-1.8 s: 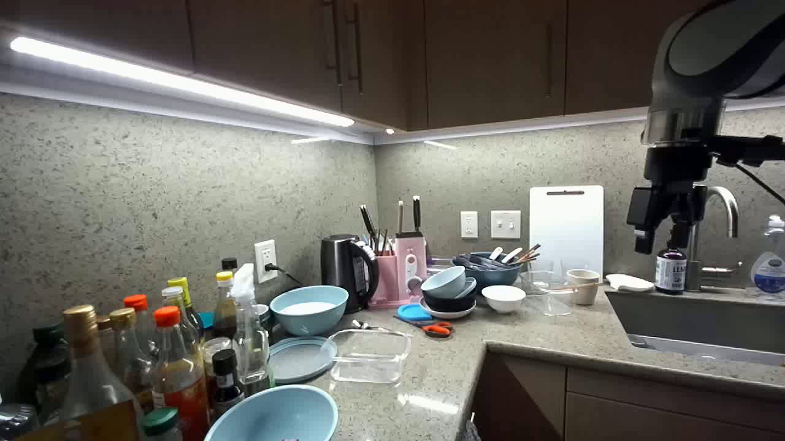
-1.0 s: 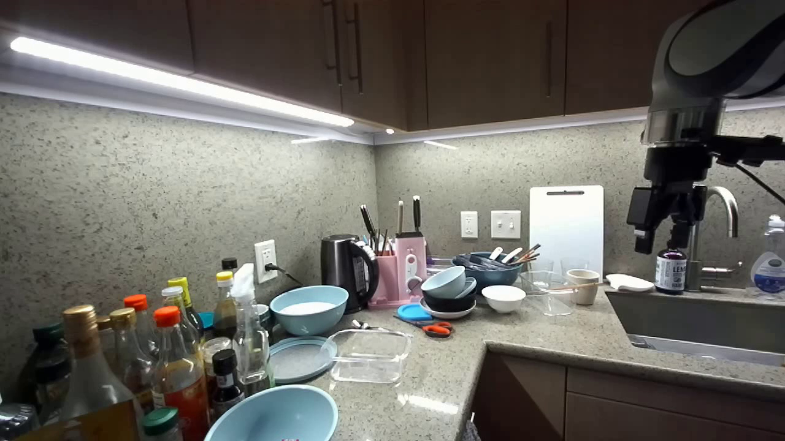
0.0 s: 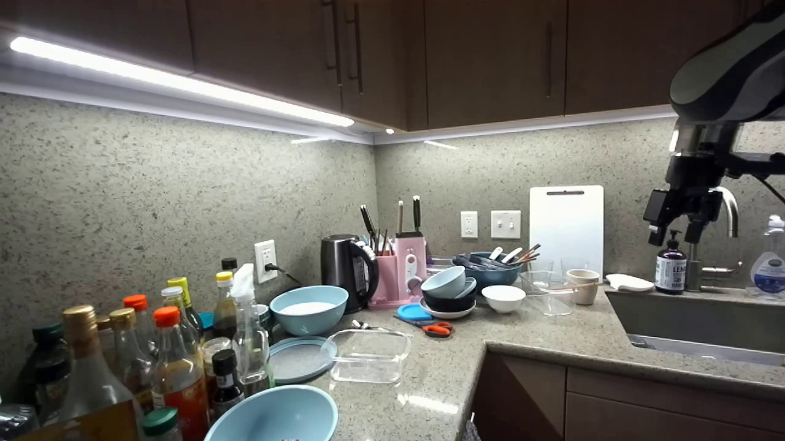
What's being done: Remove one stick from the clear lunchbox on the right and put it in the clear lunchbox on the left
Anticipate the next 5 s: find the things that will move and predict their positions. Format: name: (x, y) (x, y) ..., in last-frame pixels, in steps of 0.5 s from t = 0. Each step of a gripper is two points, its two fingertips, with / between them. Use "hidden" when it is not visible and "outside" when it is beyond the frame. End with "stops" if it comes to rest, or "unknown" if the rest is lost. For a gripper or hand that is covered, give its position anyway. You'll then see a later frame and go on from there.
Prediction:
gripper: (691, 244)/(657, 246) (685, 244)/(652, 248) (664, 257)/(639, 262) (653, 259)/(631, 267) (637, 262)/(615, 268) (620, 261)/(599, 267) (613, 266)/(599, 275) (609, 269)/(594, 278) (601, 275)/(588, 285) (598, 278)/(585, 289) (594, 284)/(586, 291)

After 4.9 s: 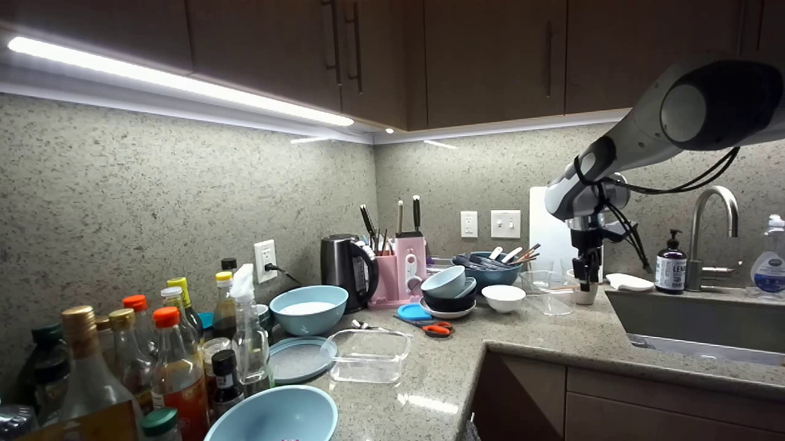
wooden chopstick: (565, 292) (566, 289) (567, 287) (568, 284) (565, 274) (568, 269) (570, 255) (550, 254) (528, 254) (517, 251) (466, 255)
gripper: (595, 283)/(586, 292) (590, 284)/(587, 287) (589, 283)/(589, 283) (589, 279)/(589, 280) (586, 268)/(586, 269) (594, 261)/(593, 261) (602, 243)/(601, 244) (592, 239)/(592, 240) (549, 246)/(548, 247) (550, 242)/(549, 243) (496, 240)/(495, 241)

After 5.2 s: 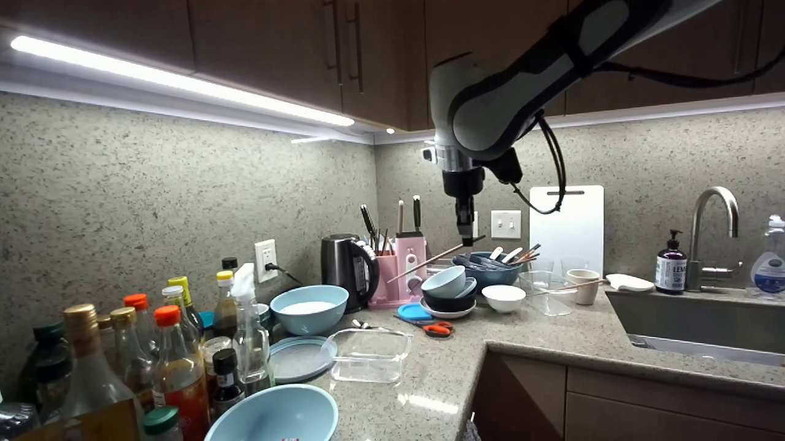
wooden chopstick: (435, 258) (400, 281) (390, 313) (403, 319) (405, 320) (398, 323) (395, 330) (393, 338) stops
gripper: (468, 244)/(468, 245) (430, 264)/(430, 266) (420, 294)/(421, 296) (431, 299)/(432, 301) (434, 301)/(434, 302) (426, 307)/(426, 309) (426, 321)/(426, 322) (428, 326)/(430, 335) (422, 308)/(426, 327) (433, 266)/(437, 285) (441, 245)/(445, 264)

